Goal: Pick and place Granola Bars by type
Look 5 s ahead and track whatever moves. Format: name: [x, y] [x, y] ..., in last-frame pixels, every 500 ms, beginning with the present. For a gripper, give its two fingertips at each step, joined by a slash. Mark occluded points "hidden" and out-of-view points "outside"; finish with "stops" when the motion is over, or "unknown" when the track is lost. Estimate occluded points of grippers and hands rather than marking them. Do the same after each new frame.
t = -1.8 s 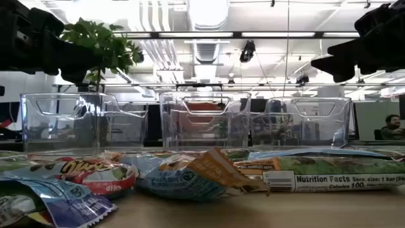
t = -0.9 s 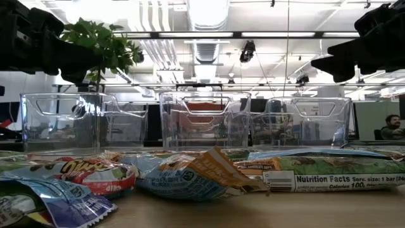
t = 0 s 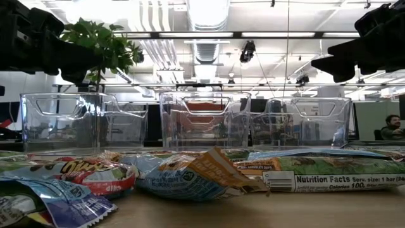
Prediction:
clear plastic bin: [304, 124] [304, 124] [304, 124] [311, 122] [313, 122] [312, 122] [310, 122] stops
blue and purple granola bar: [375, 148] [375, 148] [375, 148] [375, 148] [375, 148] [375, 148] [375, 148] [375, 148] [375, 148] [375, 148] [366, 136]
robot's right gripper: [326, 53]/[311, 64] [326, 53]/[311, 64] [329, 37]/[316, 65] outside/[338, 19] [376, 24]/[353, 52] outside [352, 117]/[358, 115] outside/[400, 113] outside/[404, 146] outside/[397, 158] [395, 140]/[395, 140]

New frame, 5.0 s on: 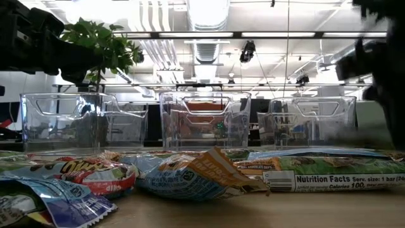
blue and purple granola bar: [366, 136] [315, 91] [302, 135] [302, 140] stops
blue and orange granola bar: [377, 155] [377, 155] [377, 155] [377, 155] [375, 155] [323, 88] [258, 101] [205, 132] [204, 141] stops
robot's left gripper: [99, 60]/[92, 55] [99, 60]/[92, 55] [99, 60]/[92, 55] [99, 60]/[92, 55] [99, 60]/[92, 55] [99, 60]/[92, 55] [99, 61]/[92, 55] [99, 61]/[93, 56] [93, 1]/outside outside [2, 7]/outside
robot's right gripper: [395, 140]/[395, 140] [302, 72]/[304, 74] [292, 70]/[300, 81] [389, 86]/[373, 101] [384, 171]/[376, 169] [321, 107]/[321, 107] [212, 65]/[216, 69] [198, 21]/[207, 38] [218, 28]/[227, 43] [218, 31]/[226, 45] [218, 33]/[226, 46]

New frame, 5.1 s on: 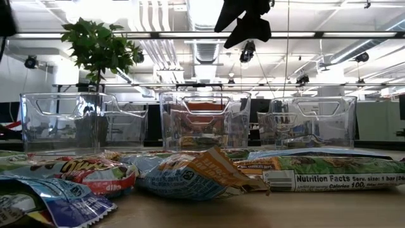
blue and red granola bar: hidden hidden hidden hidden hidden hidden hidden [78, 56] [104, 117] [114, 143] [113, 143]
robot's left gripper: outside outside outside outside outside outside outside [89, 48]/[90, 47] [101, 64]/[111, 57] outside outside
robot's right gripper: [218, 33]/[226, 46] [218, 34]/[225, 46] [218, 34]/[225, 46] [222, 42]/[228, 53] [226, 50]/[232, 60] [226, 50]/[232, 60] [222, 49]/[230, 59] [209, 38]/[217, 50] [211, 41]/[219, 52] [218, 53]/[225, 63] [214, 51]/[221, 61]

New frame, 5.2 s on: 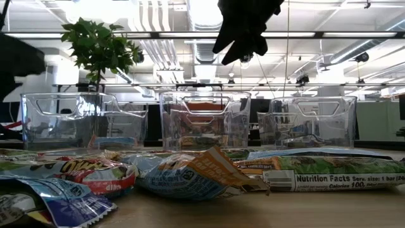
blue and red granola bar: [13, 155] [31, 91] [75, 78] [96, 110] [95, 131] [95, 142] stops
blue and red granola bar: [113, 157] [113, 157] [113, 157] [113, 157] [113, 157] [113, 157] [118, 153] [111, 110] [95, 78] [85, 144] [85, 144]
blue and orange granola bar: [215, 156] [215, 156] [215, 156] [215, 156] [215, 156] [215, 156] [215, 156] [215, 156] [215, 156] [215, 156] [213, 131]
robot's left gripper: outside outside [87, 48]/[88, 48] [100, 56]/[109, 52] [130, 66]/[141, 55] [133, 123]/[149, 119] [121, 163]/[137, 164] [158, 45]/[158, 45] [95, 72]/[97, 72] [122, 50]/[128, 46] outside
robot's right gripper: [216, 53]/[223, 63] [217, 54]/[224, 64] [216, 54]/[224, 64] [222, 58]/[229, 67] [234, 62]/[240, 70] [268, 63]/[269, 70] [299, 43]/[295, 53] [343, 46]/[337, 61] [323, 24]/[308, 48] [273, 59]/[259, 76] [218, 163]/[211, 158]

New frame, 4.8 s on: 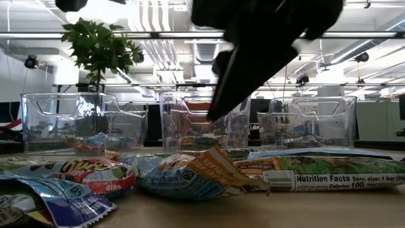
blue and orange granola bar: [215, 156] [210, 94] [217, 76] [201, 139] [197, 142] stops
blue and purple granola bar: hidden hidden hidden hidden hidden hidden hidden [312, 101] [304, 142] stops
blue and red granola bar: [70, 175] [70, 175] [70, 175] [70, 175] [70, 175] [70, 175] [70, 175] [70, 175] [70, 175] [71, 173] [75, 161]
blue and orange granola bar: [190, 175] [190, 175] [190, 175] [190, 175] [190, 175] [190, 175] [190, 175] [190, 175] [190, 175] [188, 175] [177, 175]
robot's left gripper: outside outside outside outside [111, 7]/outside [115, 14]/[119, 4] [115, 13]/[120, 3] [117, 30]/[122, 20] [41, 18]/outside [60, 98]/[45, 96] [48, 140]/[6, 150]
robot's right gripper: [220, 113]/[212, 118] [218, 163]/[216, 160] [204, 80]/[208, 83] [259, 49]/[254, 61] outside outside [362, 59]/[361, 61] [305, 89]/[312, 94] [290, 48]/[294, 63] [297, 59]/[300, 73] [296, 61]/[298, 74]

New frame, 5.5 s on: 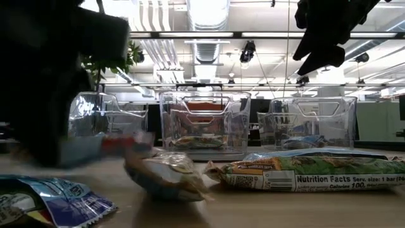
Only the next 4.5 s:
blue and red granola bar: [85, 144] [78, 143] [71, 142] stops
blue and red granola bar: [80, 150] [90, 146] [101, 142] stops
blue and purple granola bar: [44, 202] [44, 202] [44, 202] [44, 202] [44, 202] [44, 202] [44, 195] [91, 131] [198, 21] [229, 28]
blue and orange granola bar: [166, 176] [165, 176] [165, 177] [165, 177] [165, 177] [165, 177] [165, 177] [178, 175] [202, 170] [202, 170]
green and orange granola bar: [315, 174] [315, 174] [315, 174] [315, 174] [315, 174] [315, 174] [315, 174] [320, 173] [329, 172] [329, 172]
robot's left gripper: [56, 145]/[53, 146] [92, 50]/[95, 49] [108, 41]/[116, 32] outside outside outside outside [57, 154]/[56, 154] [211, 12]/[211, 12] [224, 23]/[224, 23]
robot's right gripper: [294, 61]/[298, 74] [285, 55]/[290, 68] [295, 49]/[295, 65] [383, 88]/[352, 101] [367, 131]/[332, 137] [342, 121]/[311, 120] [352, 121]/[320, 120] [334, 73]/[311, 81] [301, 30]/[281, 37] [292, 42]/[280, 42]

